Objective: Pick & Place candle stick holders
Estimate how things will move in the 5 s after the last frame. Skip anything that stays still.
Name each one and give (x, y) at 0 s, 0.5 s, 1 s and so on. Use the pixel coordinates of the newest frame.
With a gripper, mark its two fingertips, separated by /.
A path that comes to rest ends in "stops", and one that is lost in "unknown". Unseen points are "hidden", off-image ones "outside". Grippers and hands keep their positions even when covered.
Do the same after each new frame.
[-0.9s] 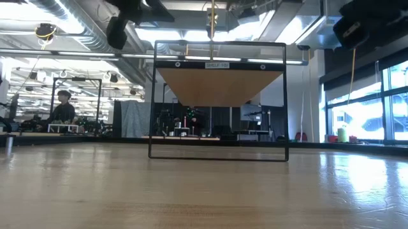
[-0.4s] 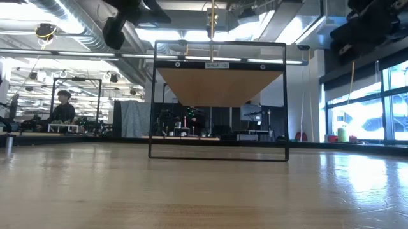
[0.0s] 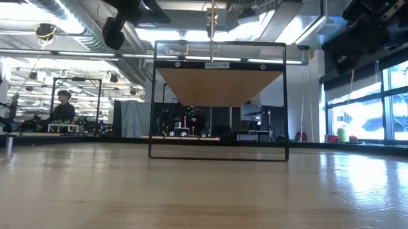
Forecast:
robot's left gripper: (170, 21)/(170, 21) (170, 21)/(170, 21) (170, 21)/(170, 21) (170, 21)/(170, 21) (171, 21)/(171, 20) (173, 20)/(173, 20) (190, 7)/(190, 6) outside outside outside (113, 12)/(113, 12)
robot's right gripper: (323, 48)/(323, 48) (326, 47)/(326, 47) (331, 54)/(331, 54) (332, 56)/(332, 56) (327, 64)/(327, 64) stops

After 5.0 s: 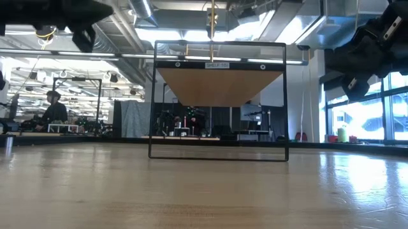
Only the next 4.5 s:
robot's left gripper: (114, 10)/(114, 10) (108, 26)/(108, 26) (106, 46)/(106, 46) (101, 74)/(101, 74) stops

